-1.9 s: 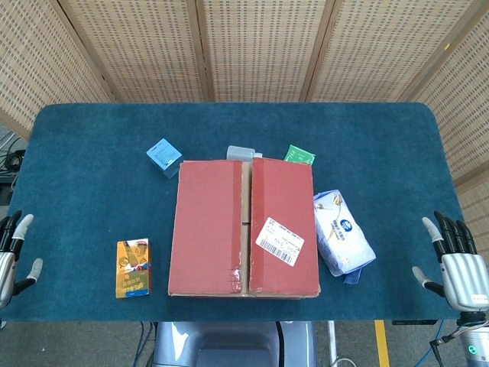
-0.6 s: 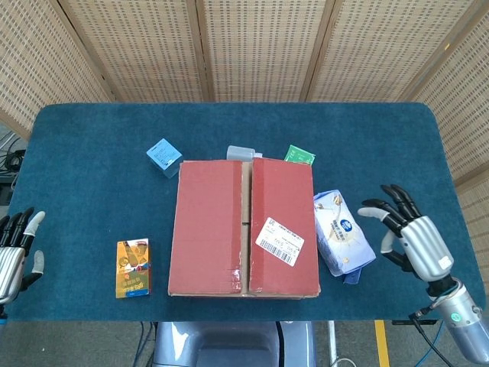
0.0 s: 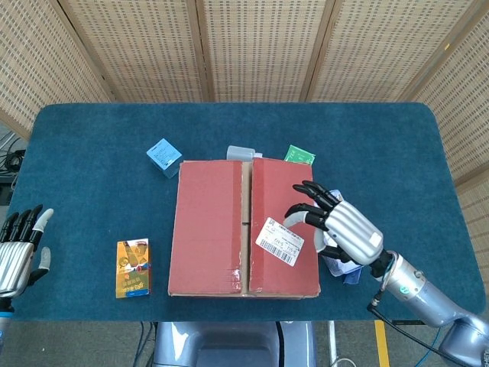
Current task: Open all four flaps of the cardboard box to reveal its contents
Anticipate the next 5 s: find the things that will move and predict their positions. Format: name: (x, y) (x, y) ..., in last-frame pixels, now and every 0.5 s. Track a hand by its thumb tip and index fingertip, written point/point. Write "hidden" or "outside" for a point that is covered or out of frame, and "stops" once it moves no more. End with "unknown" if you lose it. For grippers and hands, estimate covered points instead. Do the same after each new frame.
red cardboard box: (245, 228) (245, 228) (245, 228) (245, 228) (245, 228) (246, 228) (246, 227) (245, 227) (253, 226) (262, 226) (267, 229)
left robot hand: (46, 248)/(51, 210) (53, 246)/(60, 209) (53, 246)/(59, 209) (54, 248)/(60, 211) (55, 248)/(61, 212) (56, 248)/(62, 211) (54, 246)/(61, 209) (53, 245)/(60, 208) (52, 245)/(59, 208) (51, 242)/(58, 205) (51, 240)/(59, 202)
right robot hand: (318, 232)/(285, 225) (273, 232)/(244, 229) (258, 229)/(234, 227) (258, 226)/(238, 225) (261, 222)/(248, 226) (265, 221)/(254, 226) (282, 212)/(270, 216) (307, 197)/(294, 199) (331, 191)/(318, 191) (349, 187)/(336, 188) (364, 184)/(350, 185)

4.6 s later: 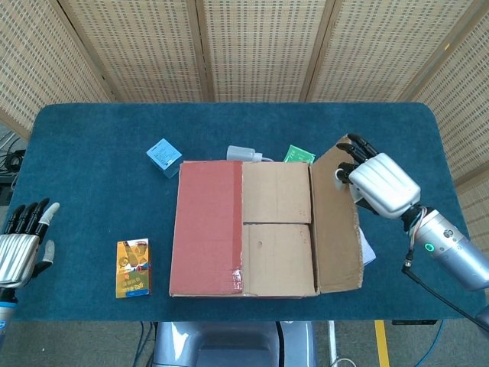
left robot hand: (50, 242)/(57, 204) (51, 239)/(60, 202) (86, 230)/(101, 191) (124, 221)/(148, 184) (178, 221)/(211, 199) (235, 230)/(255, 230) (245, 232)/(257, 232) (241, 230)/(249, 230) (232, 226)/(241, 224) (212, 211)/(221, 211) (171, 201)/(181, 201)
right robot hand: (352, 187)/(339, 187) (367, 183)/(352, 184) (375, 197)/(358, 178) (383, 210)/(366, 175) (392, 221)/(380, 185) (395, 222)/(384, 185) (396, 222)/(386, 186) (397, 222)/(386, 186) (396, 220)/(384, 185) (394, 218)/(383, 182) (392, 215)/(380, 181)

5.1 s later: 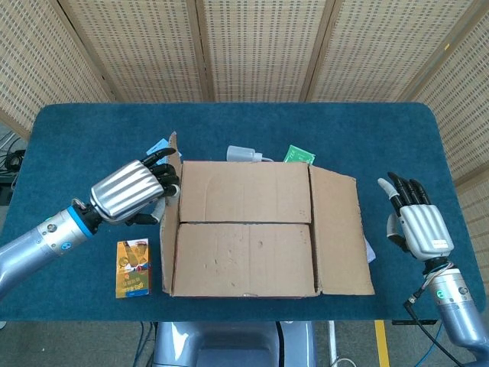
red cardboard box: (263, 228) (242, 228) (250, 230) stops
left robot hand: (163, 200)/(173, 199) (120, 196)/(130, 196) (136, 200)/(143, 180) (156, 206)/(171, 169) (176, 216)/(196, 168) (192, 226)/(214, 177) (200, 225)/(220, 175) (201, 225)/(220, 175) (202, 225)/(222, 178) (203, 223)/(222, 174) (191, 201)/(208, 143)
right robot hand: (392, 215)/(380, 180) (389, 215)/(376, 181) (386, 217)/(374, 183) (388, 218)/(376, 183) (391, 218)/(379, 183) (394, 219)/(383, 184) (396, 219)/(384, 185) (397, 219)/(384, 184) (397, 219)/(386, 184) stops

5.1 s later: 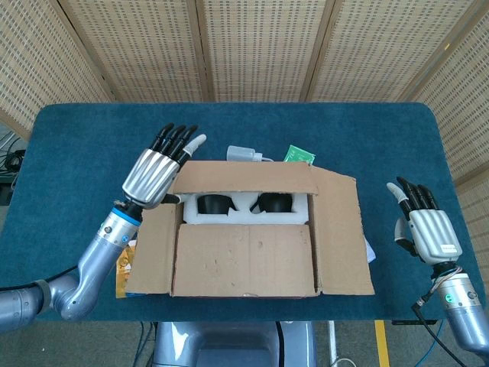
red cardboard box: (250, 230) (250, 225) (250, 214) (250, 214) (250, 223) stops
left robot hand: (189, 196)/(205, 137) (189, 152)/(200, 93) (193, 135)/(205, 76) (191, 142)/(204, 84) (183, 177)/(199, 144) (193, 206)/(196, 183) (199, 234)/(201, 212) (205, 241)/(206, 219) (207, 246)/(207, 222) (210, 247)/(210, 223) (206, 262)/(211, 232)

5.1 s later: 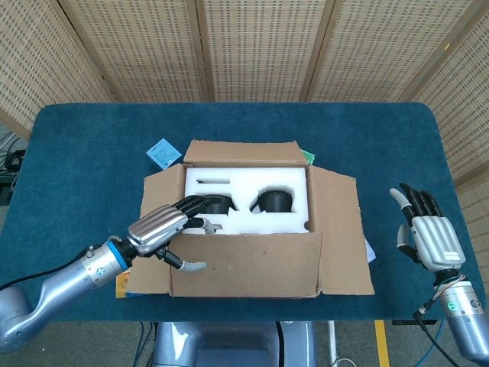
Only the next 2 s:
red cardboard box: (250, 223) (250, 223) (250, 226) (249, 243) (249, 248)
left robot hand: (206, 265)/(211, 234) (200, 290)/(212, 259) (186, 327)/(206, 297) (182, 346)/(201, 314) (176, 321)/(200, 283)

